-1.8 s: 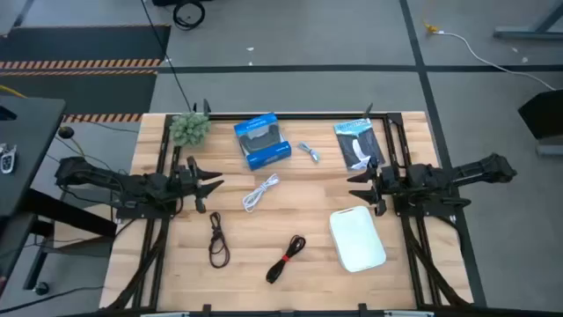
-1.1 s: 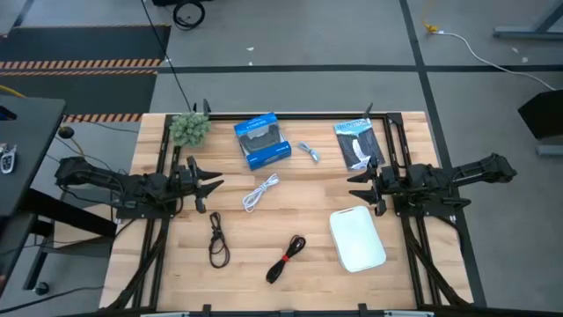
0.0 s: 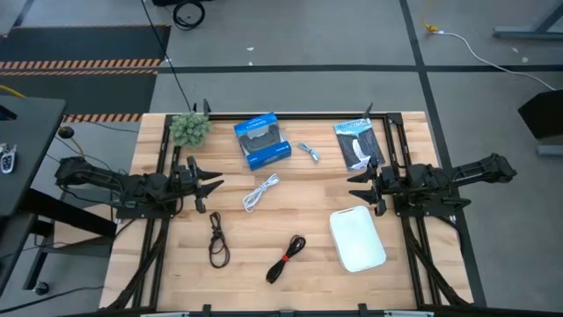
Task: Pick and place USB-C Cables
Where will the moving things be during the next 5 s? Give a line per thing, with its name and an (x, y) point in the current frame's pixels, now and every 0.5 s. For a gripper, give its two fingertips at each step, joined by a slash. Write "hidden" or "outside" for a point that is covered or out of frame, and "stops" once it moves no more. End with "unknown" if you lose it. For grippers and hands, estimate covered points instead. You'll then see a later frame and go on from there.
robot's right gripper: (348, 191)/(347, 180) (348, 191)/(347, 180) (348, 191)/(347, 180) (368, 159)/(368, 148) (353, 143)/(354, 133) (317, 141)/(322, 131) (307, 149)/(312, 142) (308, 148)/(314, 140) (309, 153)/(313, 147) (313, 153)/(314, 151) (317, 154)/(317, 153)

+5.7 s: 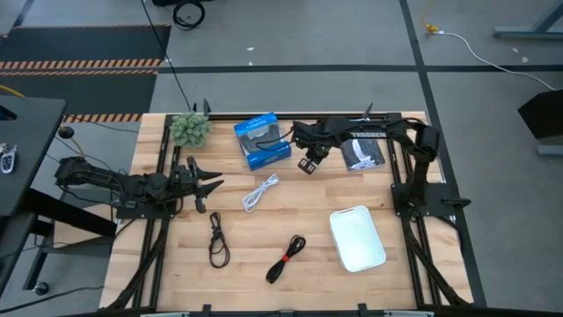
small light blue cable: hidden (314, 157) (320, 156) (327, 163) (338, 183) (354, 219) (356, 235) hidden hidden (353, 243) (353, 243)
robot's right gripper: (313, 158)/(316, 156) (315, 157)/(320, 152) (317, 157)/(319, 155) (322, 156)/(323, 154) (332, 180)/(333, 178) (350, 221)/(352, 219) (353, 237)/(355, 235) (353, 242)/(355, 240) (351, 244)/(356, 241) (349, 236)/(355, 232) (331, 224)/(337, 220)

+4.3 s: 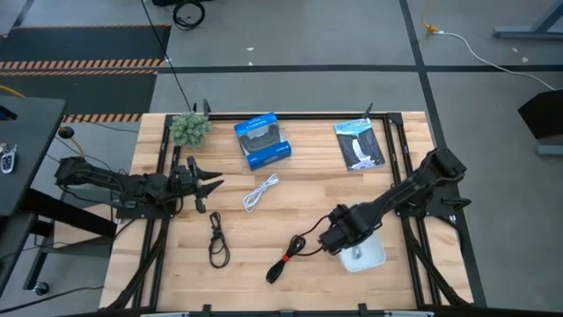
robot's right gripper: (348, 240)/(354, 237) (341, 228)/(347, 224) (323, 221)/(328, 216) (295, 224)/(300, 219) (278, 230)/(282, 225) (254, 205)/(256, 197) (252, 235)/(252, 228) (269, 254)/(267, 245) (286, 265)/(280, 254) (290, 264)/(284, 255) (289, 261)/(286, 256)

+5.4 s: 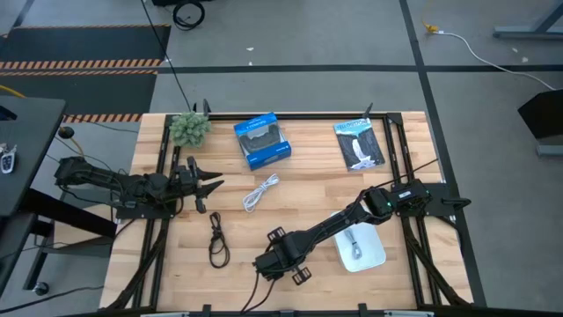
black cable with red tie: hidden (283, 250) (286, 243) (291, 240) (307, 230) (313, 228) (330, 229) (346, 234) (356, 239) stops
robot's right gripper: (289, 261)/(287, 257) (285, 259)/(284, 256) (289, 252)/(288, 248) (294, 244)/(294, 239) (309, 231)/(310, 227) (314, 232)/(315, 227) (330, 235)/(331, 231) (354, 229)/(357, 227) (359, 239)/(362, 237) stops

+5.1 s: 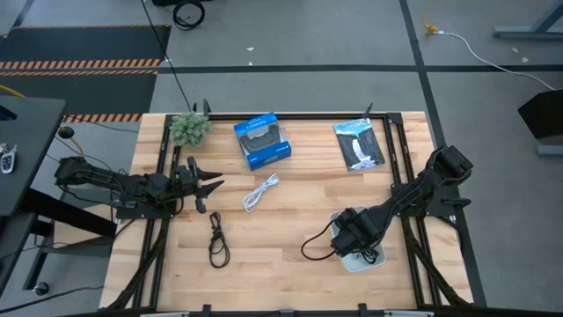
robot's right gripper: (356, 241)/(359, 239) (355, 242)/(358, 240) (354, 244)/(360, 240) (346, 235)/(353, 231) (323, 234)/(329, 230) (292, 234)/(297, 230) (266, 222)/(268, 217) (252, 190)/(252, 184) (253, 170)/(256, 163) (251, 183)/(254, 177) (254, 185)/(257, 179)

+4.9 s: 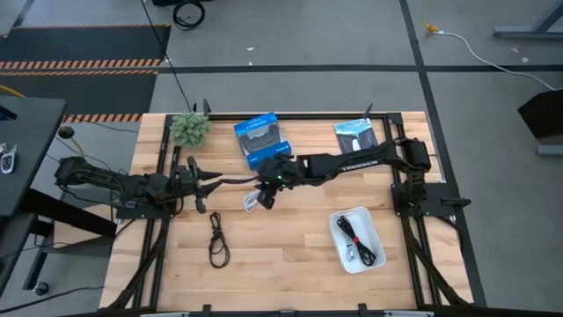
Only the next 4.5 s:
white coiled cable: (260, 193) (260, 193) (260, 193) (260, 191) (268, 191) (296, 204) (329, 223) (357, 242) (362, 242) hidden
robot's right gripper: (255, 186)/(258, 180) (254, 192)/(255, 184) (257, 197)/(255, 184) (266, 195)/(263, 182) (271, 194)/(271, 189) (304, 209)/(305, 203) (332, 227)/(335, 222) (357, 247)/(362, 244) (365, 246)/(371, 245) (366, 242)/(375, 242)

